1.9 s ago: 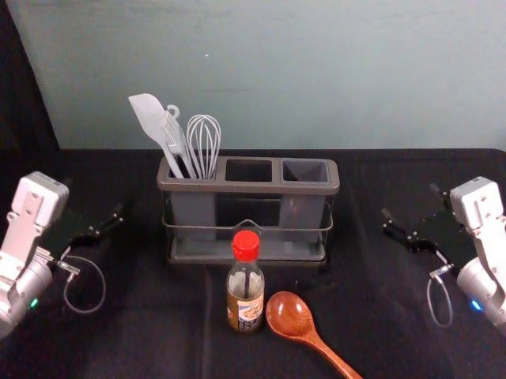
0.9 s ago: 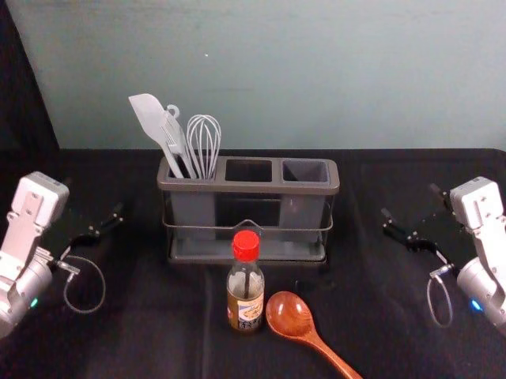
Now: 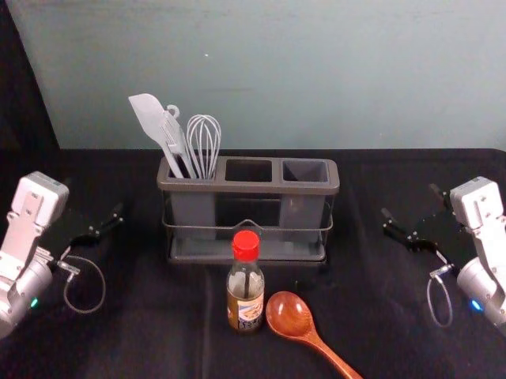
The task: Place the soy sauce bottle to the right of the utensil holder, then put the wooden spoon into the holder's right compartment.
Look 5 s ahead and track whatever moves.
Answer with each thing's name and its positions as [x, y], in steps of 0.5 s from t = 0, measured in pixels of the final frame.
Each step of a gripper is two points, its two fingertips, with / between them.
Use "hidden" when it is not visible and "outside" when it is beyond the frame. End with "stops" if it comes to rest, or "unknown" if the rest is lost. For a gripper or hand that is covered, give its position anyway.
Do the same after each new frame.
robot's right gripper: [384, 212]/[429, 188] [384, 212]/[429, 188] [386, 208]/[432, 182] [397, 221]/[448, 193] [386, 275]/[431, 238] [340, 294]/[379, 248] [299, 299]/[336, 248] [273, 286]/[309, 237] [235, 280]/[268, 233] [222, 265]/[256, 220] [214, 258]/[248, 216]

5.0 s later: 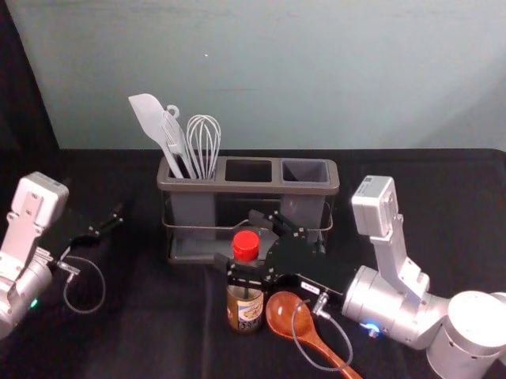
soy sauce bottle with red cap: [245, 284] [245, 284] [246, 283] [248, 283] [249, 282] [277, 296] [350, 309] [394, 288] [403, 251] [396, 218] [368, 198]
wooden spoon: [308, 332] [308, 332] [308, 332] [308, 332] [308, 332] [308, 332] [314, 331] [336, 327] stops
robot's right gripper: [214, 258]/[248, 216] [211, 258]/[245, 216] [212, 257]/[244, 217] [219, 247]/[237, 224] [224, 244]/[237, 228] [249, 261]/[263, 242] [334, 271]/[349, 255] [382, 248]/[400, 233] [407, 205]/[425, 194] [386, 174]/[402, 164] [357, 156]/[373, 147]

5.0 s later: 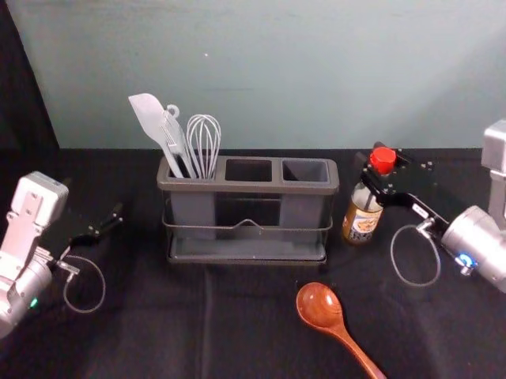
robot's right gripper: [357, 156]/[373, 147] [351, 158]/[366, 149] [349, 159]/[364, 150] [350, 161]/[365, 152] [351, 160]/[367, 151] [349, 161]/[368, 150] [340, 166]/[377, 145] [345, 163]/[386, 139] [359, 149]/[403, 121] [335, 198]/[375, 161] [293, 264]/[334, 232]

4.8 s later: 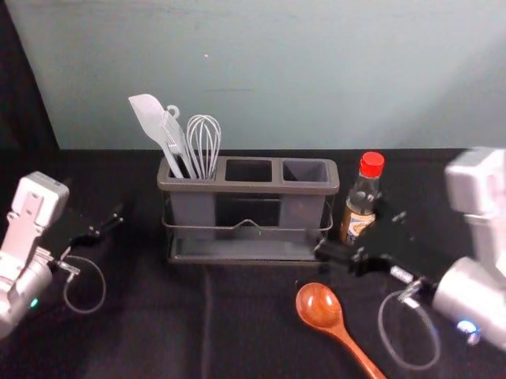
wooden spoon: [336, 327] [336, 327] [336, 327] [336, 327] [336, 327] [336, 327] [335, 327] [334, 327] [335, 327] [336, 323] [339, 307]
robot's right gripper: [307, 233]/[349, 197] [291, 291]/[331, 264] [288, 301]/[328, 276] [289, 312]/[327, 284] [291, 314]/[328, 284] [292, 314]/[329, 285] [290, 315]/[327, 286] [287, 314]/[324, 286] [289, 313]/[323, 287] [290, 312]/[321, 288] [294, 283]/[327, 260]

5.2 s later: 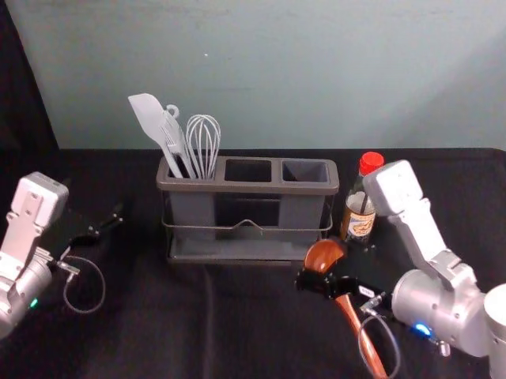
wooden spoon: [342, 298] [342, 242] [340, 208] [336, 165] [330, 102] [323, 81] [311, 95] [305, 117] [306, 153] [308, 170] [308, 173]
robot's right gripper: [295, 266]/[329, 242] [310, 215]/[346, 187] [313, 177]/[350, 146] [307, 132]/[343, 101] [298, 61]/[336, 35] [297, 40]/[335, 15] [287, 43]/[323, 21] [282, 93]/[315, 71] [285, 130]/[316, 108] [283, 140]/[313, 117] [282, 144]/[311, 122]

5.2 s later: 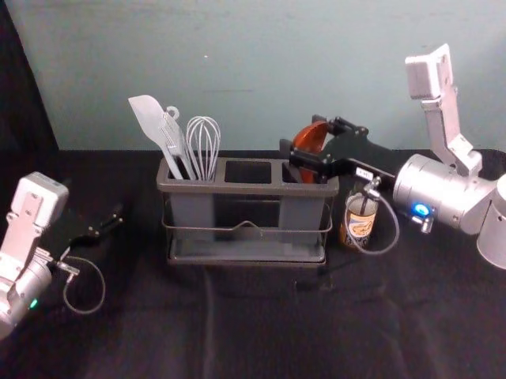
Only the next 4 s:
wooden spoon: [308, 174] [291, 168] stops
robot's right gripper: [281, 146]/[311, 123] [279, 148]/[315, 121] [284, 148]/[322, 121] [307, 170]/[352, 141] [351, 217]/[403, 197] [354, 248]/[406, 234] [351, 253]/[402, 239] stops

